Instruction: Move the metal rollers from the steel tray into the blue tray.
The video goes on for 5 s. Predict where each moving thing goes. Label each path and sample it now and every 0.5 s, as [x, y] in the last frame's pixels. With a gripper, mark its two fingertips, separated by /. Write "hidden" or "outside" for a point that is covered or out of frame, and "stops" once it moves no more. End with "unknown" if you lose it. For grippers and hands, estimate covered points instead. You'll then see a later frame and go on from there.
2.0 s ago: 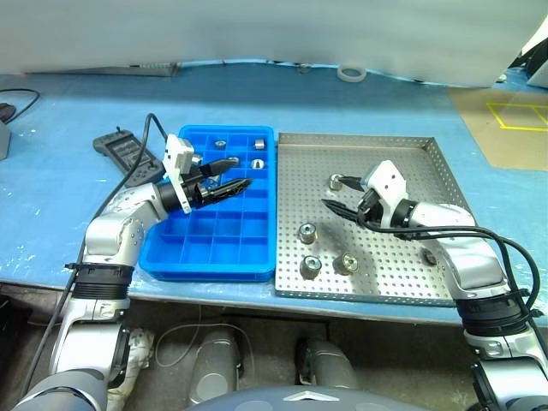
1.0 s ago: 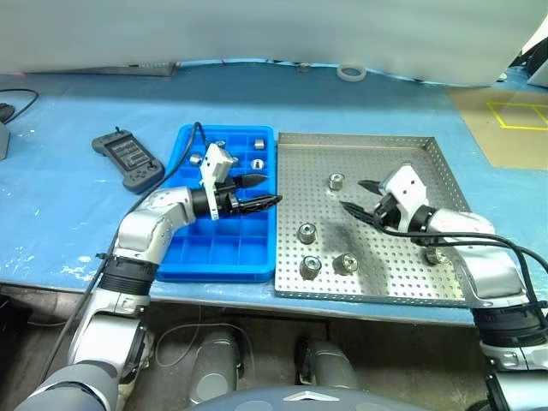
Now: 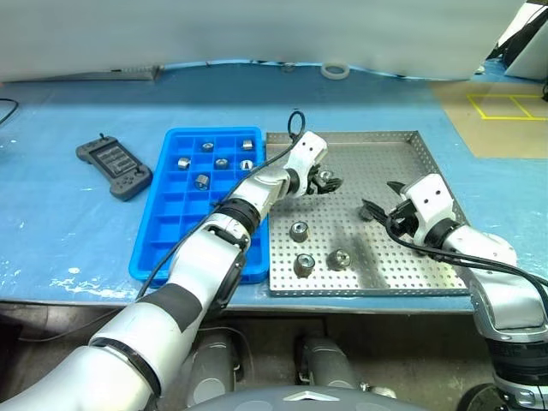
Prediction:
metal roller: [325, 178] [323, 178] [319, 178] [315, 177] [313, 176] [316, 178] [321, 180] hidden hidden hidden [302, 157]
metal roller: [299, 231] [297, 231] [294, 231] [291, 231] [289, 231] [289, 231] [288, 231] [284, 230] [276, 230] [269, 231] [268, 230]
metal roller: [304, 265] [302, 265] [300, 265] [297, 265] [296, 265] [296, 265] [295, 265] [291, 264] [285, 264] [279, 264] [277, 264]
metal roller: [339, 259] [337, 259] [334, 258] [331, 257] [330, 257] [330, 257] [329, 257] [325, 255] [317, 253] [311, 251] [310, 250]
left gripper: [326, 168]/[342, 181] [318, 171]/[326, 185] [313, 172]/[320, 186] [310, 172]/[316, 186] [309, 172]/[315, 185] [313, 172]/[319, 184] [315, 165]/[324, 178] [306, 156]/[316, 170] [297, 160]/[307, 176] [279, 158]/[290, 172] [301, 152]/[308, 160]
right gripper: [387, 182]/[362, 199] [393, 191]/[368, 207] [397, 195]/[370, 210] [402, 200]/[374, 214] [404, 203]/[375, 216] [402, 203]/[373, 217] [399, 206]/[370, 219] [399, 217]/[370, 227] [402, 223]/[372, 233] [402, 212]/[372, 223] [389, 193]/[360, 208]

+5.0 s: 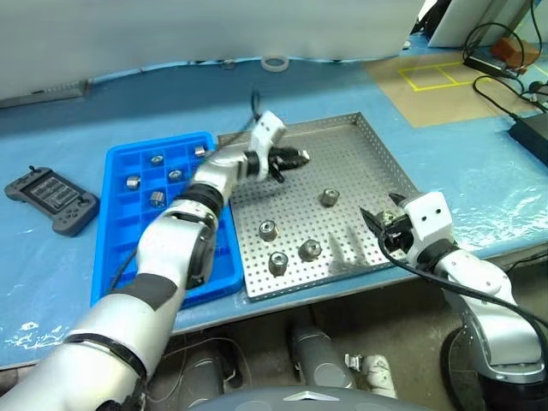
metal roller: [302, 157] [241, 151] [197, 187] [198, 181] [200, 192] [195, 198] hidden hidden [161, 210] hidden hidden
metal roller: [268, 230] [292, 232] [331, 237] [325, 238] [321, 236] [315, 235] [292, 232] [292, 231] [289, 229] [295, 210] [261, 188]
metal roller: [277, 264] [298, 265] [331, 271] [325, 272] [323, 271] [318, 270] [298, 265] [298, 265] [294, 264] [295, 264] [305, 267]
metal roller: [310, 250] [332, 257] [368, 271] [362, 272] [360, 269] [354, 268] [332, 258] [332, 258] [329, 256] [329, 256] [341, 261]
left gripper: [301, 152]/[308, 160] [239, 145]/[247, 156] [193, 182]/[204, 191] [195, 176]/[205, 183] [194, 176]/[213, 188] [283, 156]/[292, 176] [306, 203]/[301, 226] [303, 219]/[289, 241] [298, 222]/[289, 241] [303, 203]/[299, 222] [267, 182]/[269, 199]
right gripper: [389, 193]/[360, 208] [338, 167]/[318, 189] [277, 169]/[265, 196] [283, 176]/[274, 203] [291, 176]/[279, 203] [350, 170]/[330, 193] [388, 200]/[361, 219] [385, 202]/[359, 219] [382, 203]/[355, 220] [372, 198]/[347, 217] [329, 185]/[311, 208]

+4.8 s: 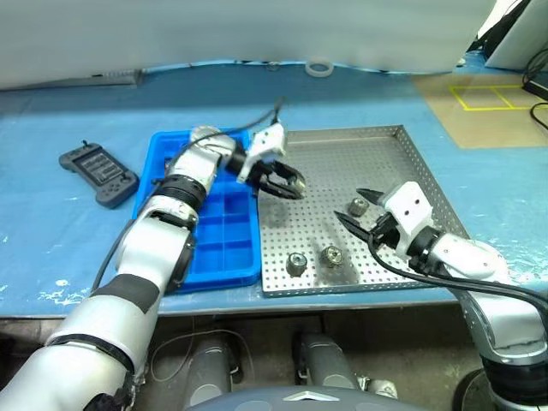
metal roller: hidden hidden [210, 191] [204, 192] hidden hidden [170, 204] [163, 207] [156, 211] stops
metal roller: [296, 184] [207, 193] [181, 237] [181, 241] hidden hidden hidden hidden hidden hidden hidden
metal roller: [296, 265] [318, 271] [326, 272] [322, 273] [308, 269] [298, 265] [300, 265] [297, 259] [294, 254] [293, 248] [305, 215]
metal roller: [331, 257] [355, 268] [365, 271] [360, 272] [344, 264] [333, 259] [334, 259] [329, 257] [324, 256] [319, 254] [325, 216]
left gripper: [304, 179]/[302, 197] [211, 187]/[219, 201] [186, 230]/[197, 242] [185, 211]/[201, 227] [247, 210]/[254, 229] [297, 216]/[295, 239] [304, 246]/[301, 271] [300, 245]/[296, 267] [297, 243]/[291, 264] [295, 241]/[289, 260] [304, 207]/[308, 228]
right gripper: [356, 190]/[334, 212] [288, 176]/[277, 204] [267, 186]/[262, 214] [273, 185]/[266, 213] [327, 196]/[311, 220] [369, 206]/[346, 226] [363, 218]/[339, 237] [363, 220]/[339, 237] [363, 221]/[338, 238] [364, 223]/[339, 239] [358, 195]/[336, 216]

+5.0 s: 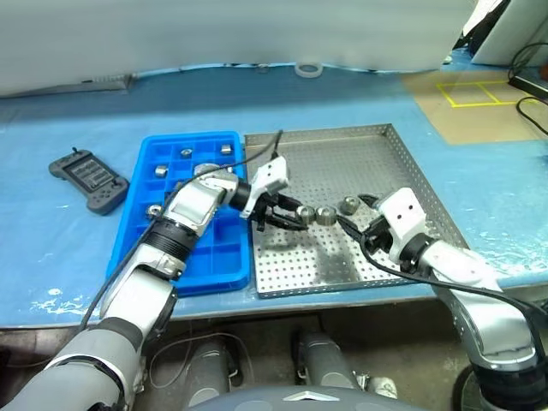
metal roller: [154, 212] hidden hidden hidden hidden [176, 201] [184, 198] [185, 197] hidden hidden hidden
metal roller: [305, 215] [266, 201] [292, 204] [298, 205] [300, 204] [276, 188] [290, 165] [295, 159] [295, 158] [299, 157] [302, 158]
metal roller: [325, 216] [285, 197] [312, 201] [318, 203] [319, 203] [287, 176] [303, 164] [308, 161] [308, 160] hidden hidden
left gripper: [304, 207]/[308, 228] [266, 193]/[271, 211] [292, 197]/[298, 216] [298, 198]/[304, 217] [300, 198]/[305, 216] [272, 162]/[278, 173] [263, 151]/[269, 161] [255, 128]/[264, 136] [245, 122]/[257, 127] [241, 130]/[252, 134] [242, 134]/[253, 138]
right gripper: [358, 195]/[336, 216] [331, 181]/[313, 203] [320, 184]/[307, 212] [315, 190]/[308, 213] [315, 190]/[310, 213] [323, 200]/[317, 212] [322, 204]/[319, 208] [332, 163]/[319, 172] [322, 145]/[307, 154] [309, 147]/[294, 157] [307, 153]/[294, 165]

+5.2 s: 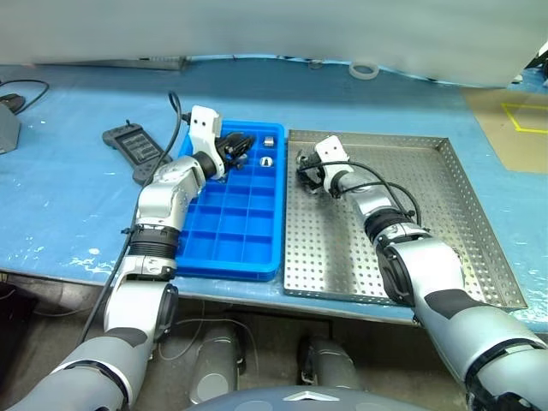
metal roller: [302, 159] [299, 157] [300, 157] [307, 143] [304, 137] [305, 143] [302, 157] [299, 158] [297, 156] [296, 153] [277, 137]
metal roller: hidden [310, 163] [309, 165] [321, 154] [324, 148] [325, 154] [321, 165] [318, 167] [315, 165] [312, 161] [321, 140]
left gripper: [244, 134]/[255, 138] [247, 136]/[258, 140] [249, 137]/[259, 141] [279, 156]/[287, 161] [295, 159]/[302, 164] [297, 158]/[308, 165] [305, 139]/[317, 142] [302, 143]/[313, 145] [299, 145]/[309, 146] [297, 141]/[308, 141] [277, 128]/[286, 129]
right gripper: [309, 155]/[297, 169] [314, 158]/[301, 172] [313, 160]/[302, 173] [326, 152]/[313, 158] [331, 146]/[316, 156] [332, 150]/[318, 162] [329, 161]/[314, 172] [326, 162]/[312, 174] [323, 160]/[309, 172] [320, 158]/[304, 168] [326, 140]/[312, 149]

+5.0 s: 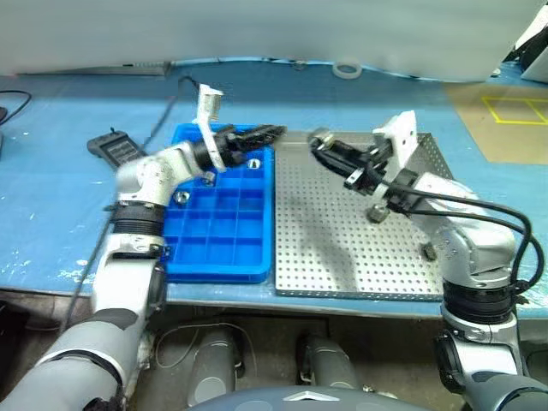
metal roller: [181, 198] [184, 197] hidden hidden hidden [191, 194] [191, 194] [185, 197] [192, 194] [191, 195] [187, 197]
metal roller: [161, 251] [164, 248] [165, 247] [163, 249] [161, 250] [169, 244] [169, 244] [164, 246] [172, 242] [170, 243] [166, 245]
metal roller: [277, 137] [241, 145] [235, 185] [222, 183] [208, 182] [181, 222] [180, 216] [172, 226] [178, 224] [176, 225] [173, 226]
metal roller: [321, 140] [338, 171] [341, 221] [341, 222] [341, 223] hidden hidden hidden [380, 208] [376, 209] [371, 207]
left gripper: [277, 128]/[286, 129] [244, 133]/[252, 138] [243, 175]/[248, 185] [229, 178]/[235, 190] [215, 182]/[223, 196] [193, 212]/[200, 227] [188, 197]/[206, 223] [160, 161]/[171, 178] [151, 172]/[166, 200] [203, 157]/[219, 185] [220, 155]/[235, 182]
right gripper: [326, 140]/[312, 149] [344, 170]/[330, 180] [348, 215]/[335, 225] [348, 203]/[335, 219] [348, 192]/[336, 213] [325, 182]/[313, 203] [322, 186]/[310, 207] [323, 189]/[311, 211] [317, 207]/[307, 228] [389, 175]/[370, 186] [395, 197]/[376, 207]

